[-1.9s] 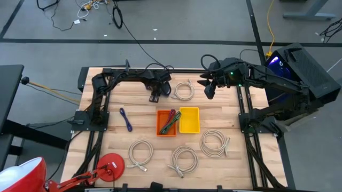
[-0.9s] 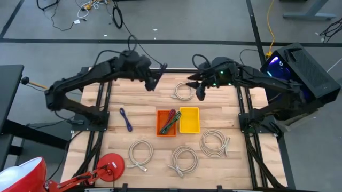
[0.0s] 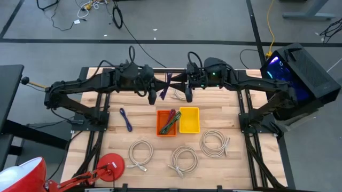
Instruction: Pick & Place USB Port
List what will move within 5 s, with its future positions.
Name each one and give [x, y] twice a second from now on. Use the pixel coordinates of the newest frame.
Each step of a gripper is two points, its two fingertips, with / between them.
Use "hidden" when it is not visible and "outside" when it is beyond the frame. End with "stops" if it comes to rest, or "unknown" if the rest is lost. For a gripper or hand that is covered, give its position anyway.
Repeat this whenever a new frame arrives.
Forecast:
purple bundled cable: [166, 86] [168, 86] [169, 87] [172, 93] [171, 103] [170, 114] [172, 119] [173, 120] stops
robot's left gripper: [169, 86]/[169, 86] [170, 87]/[170, 87] [170, 85]/[171, 87] [158, 67]/[159, 69] [159, 65]/[159, 66] stops
robot's right gripper: [169, 84]/[170, 79] [169, 80]/[170, 75] [171, 79]/[171, 78] [173, 86]/[173, 86] [169, 99]/[169, 99] [170, 110]/[171, 110] [171, 118]/[171, 118] [173, 115]/[173, 115] [171, 115]/[171, 115] [171, 119]/[171, 118] [170, 119]/[172, 116]

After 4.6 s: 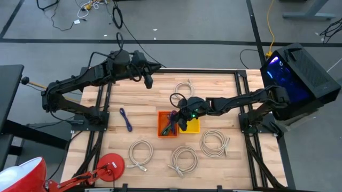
blue-purple bundled cable: [126, 119] [126, 119] [126, 119] [126, 119] [126, 119] [126, 119] [126, 119] [126, 119] [129, 117] [136, 111] [156, 87]
robot's left gripper: [161, 65]/[161, 66] [161, 65]/[161, 66] [161, 65]/[161, 66] [154, 76]/[154, 77] [126, 114]/[126, 115] [122, 120]/[127, 122] [124, 116]/[129, 115] [124, 119]/[129, 118] [127, 121]/[131, 122] [135, 116]/[136, 116] [160, 86]/[160, 87]
robot's right gripper: [171, 119]/[171, 117] [170, 118]/[172, 115] [170, 113]/[171, 111] [167, 104]/[168, 101] [178, 92]/[179, 88] [182, 92]/[182, 88] [183, 97]/[183, 93] [188, 95]/[188, 90] [192, 91]/[192, 87] [192, 90]/[192, 86] [183, 91]/[183, 87]

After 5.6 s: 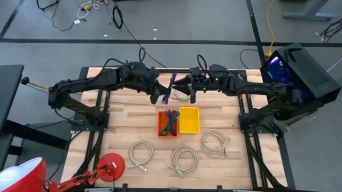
blue-purple bundled cable: [169, 89] [170, 89] [170, 89] [170, 86] [168, 81] [168, 82] [169, 88] [170, 104] [168, 118] stops
robot's left gripper: [170, 91]/[170, 92] [171, 92]/[171, 92] [173, 92]/[173, 92] [167, 84]/[168, 84] [165, 82]/[166, 83] [167, 83]/[168, 84] [164, 74]/[168, 79] [158, 66]/[162, 69] stops
robot's right gripper: [173, 86]/[173, 83] [173, 85]/[173, 81] [173, 85]/[173, 85] [175, 81]/[175, 81] [175, 78]/[175, 78] [175, 79]/[175, 79] [174, 84]/[174, 84] [173, 101]/[173, 101] [168, 115]/[168, 115] [170, 118]/[170, 118] [171, 119]/[171, 119]

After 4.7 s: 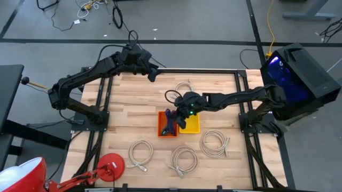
robot's right gripper: [170, 118]/[170, 118] [170, 119]/[171, 118] [168, 117]/[169, 114] [178, 93]/[179, 90] [184, 83]/[187, 79] [198, 92]/[199, 87] [195, 101]/[195, 96] [187, 98]/[188, 93] [186, 100]/[186, 96] [183, 102]/[184, 97] [182, 102]/[182, 97]

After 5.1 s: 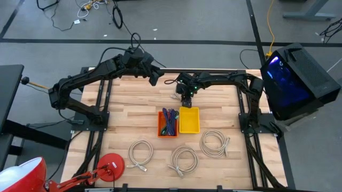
small white coiled cable: [183, 91] [183, 91] [183, 90] [184, 90] [177, 87] [169, 92] [176, 101] [182, 108] [186, 112] [185, 114] [184, 116]
robot's right gripper: [181, 102]/[182, 98] [180, 99]/[180, 94] [182, 103]/[183, 99] [185, 101]/[185, 101] [180, 92]/[180, 91] [172, 103]/[172, 102] [181, 109]/[182, 108] [184, 119]/[184, 119] [184, 120]/[184, 120] [184, 122]/[185, 119] [183, 120]/[184, 117]

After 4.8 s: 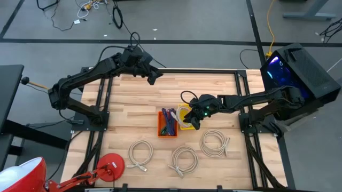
large white coiled cable: [214, 143] [214, 143] [214, 143] [214, 143] [214, 143] [214, 143] [214, 139] [219, 111] [213, 83] [206, 78] [201, 79]
robot's left gripper: [159, 70]/[163, 74] [159, 71]/[163, 76] [160, 76]/[164, 80] [162, 81]/[165, 86] [162, 86]/[165, 91] [163, 88]/[166, 94] [163, 87]/[166, 93] [163, 87]/[166, 93] [172, 81]/[175, 86] [188, 83]/[190, 87] [191, 76]/[191, 80]
robot's right gripper: [183, 121]/[184, 118] [188, 118]/[189, 115] [209, 127]/[210, 123] [210, 145]/[212, 141] [208, 150]/[210, 146] [209, 153]/[210, 149] [208, 146]/[209, 146] [215, 119]/[215, 119] [211, 86]/[211, 86] [197, 81]/[197, 81] [192, 84]/[192, 84]

